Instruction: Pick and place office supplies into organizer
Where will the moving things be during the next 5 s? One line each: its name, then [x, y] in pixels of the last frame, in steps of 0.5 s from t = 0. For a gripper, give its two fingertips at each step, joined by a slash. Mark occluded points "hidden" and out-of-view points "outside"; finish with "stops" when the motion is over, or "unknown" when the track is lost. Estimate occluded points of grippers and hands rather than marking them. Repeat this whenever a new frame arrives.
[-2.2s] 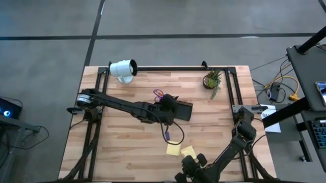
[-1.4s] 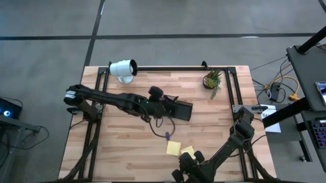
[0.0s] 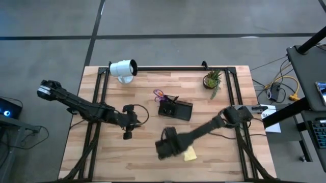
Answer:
robot's right gripper: [166, 143]/[172, 141] [166, 136]/[171, 135] [164, 137]/[169, 136] [163, 138]/[168, 137] [167, 137]/[170, 136] [167, 136]/[169, 136] [169, 124]/[170, 123] [168, 133]/[173, 132] [165, 135]/[170, 133] [169, 135]/[171, 133] [167, 136]/[168, 135]

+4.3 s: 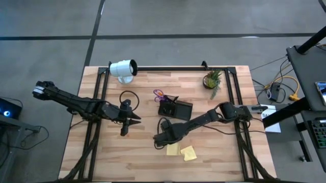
robot's left gripper: [141, 119]/[141, 121] [141, 119]/[141, 121] [140, 116]/[140, 119] [134, 109]/[134, 111] [133, 109]/[133, 111] [134, 110]/[134, 112] [133, 109]/[134, 112] [134, 109]/[134, 112] [136, 125]/[136, 127] [149, 133]/[148, 135] [158, 144]/[157, 146]
robot's right gripper: [167, 135]/[171, 133] [169, 136]/[170, 135] [163, 126]/[164, 126] [167, 100]/[168, 99] [166, 110]/[167, 109] [166, 108]/[167, 106] [163, 111]/[165, 106] [170, 131]/[172, 125] [175, 151]/[176, 144] [181, 157]/[180, 150] [182, 157]/[179, 151]

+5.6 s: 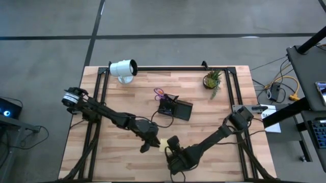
yellow sticky note pad: [166, 145] [165, 146] [165, 145] [166, 144] [177, 128] [183, 118] hidden hidden [181, 111] stops
robot's left gripper: [160, 145]/[160, 147] [160, 145]/[160, 147] [160, 146]/[160, 148] [158, 146]/[157, 148] [151, 137]/[150, 139] stops
robot's right gripper: [174, 153]/[172, 148] [171, 152]/[168, 147] [167, 148]/[166, 146] [166, 146]/[166, 146] [177, 129]/[177, 129] [182, 117]/[182, 117] [180, 110]/[180, 110] [178, 111]/[179, 110] [176, 127]/[178, 122] [191, 162]/[191, 155] [186, 161]/[186, 154]

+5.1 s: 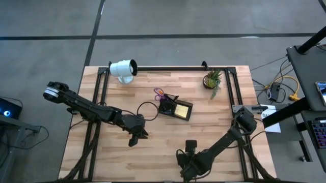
creased yellow sticky note pad: hidden [185, 147] hidden hidden [172, 146] [172, 138] [174, 142] [176, 146] [176, 146] [176, 146] hidden
robot's left gripper: [149, 136]/[148, 138] [148, 136]/[148, 138] [150, 136]/[149, 138] [154, 135]/[154, 138] [157, 137]/[156, 140] [167, 138]/[166, 141] [165, 129]/[163, 133] [158, 130]/[156, 135] [152, 130]/[150, 135] [147, 130]/[145, 135] [146, 130]/[144, 135]
robot's right gripper: [185, 159]/[186, 152] [184, 152]/[185, 150] [184, 147]/[184, 147] [178, 154]/[178, 154] [173, 147]/[173, 147] [170, 142]/[170, 142] [173, 138]/[173, 138] [187, 150]/[187, 150] [176, 158]/[176, 153] [174, 156]/[174, 150] [173, 153]/[174, 149]

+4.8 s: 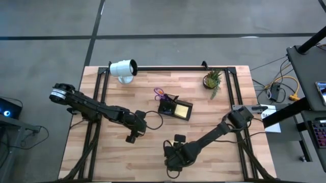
creased yellow sticky note pad: hidden hidden [180, 126] [180, 111] [180, 110] [181, 110] stops
robot's left gripper: [146, 130]/[144, 135] [144, 130]/[143, 135] [144, 130]/[142, 135] [145, 130]/[143, 135] [144, 130]/[142, 135] [144, 131]/[143, 136] [148, 125]/[146, 130] [144, 122]/[141, 128] stops
robot's right gripper: [173, 154]/[174, 149] [174, 149]/[174, 147] [175, 132]/[175, 132] [177, 114]/[177, 114] [179, 113]/[179, 113] [176, 121]/[176, 120] [194, 102]/[194, 101] [220, 136]/[219, 135] stops

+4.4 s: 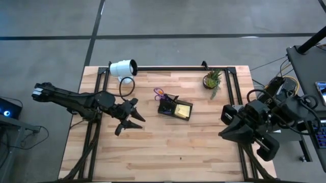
robot's left gripper: [145, 121]/[142, 126] [145, 121]/[142, 126] [145, 120]/[142, 125] [144, 118]/[140, 124] [139, 118]/[134, 122] [143, 115]/[140, 120] [144, 88]/[142, 93] [139, 86]/[138, 90] [131, 91]/[130, 95] [133, 96]/[133, 100] [130, 105]/[129, 109]
robot's right gripper: [220, 135]/[219, 135] [220, 136]/[219, 135] [220, 136]/[219, 135] [220, 133]/[219, 132] [208, 152]/[208, 151] [225, 129]/[224, 129] [224, 108]/[223, 107] [224, 112]/[224, 111] [217, 111]/[217, 111] stops

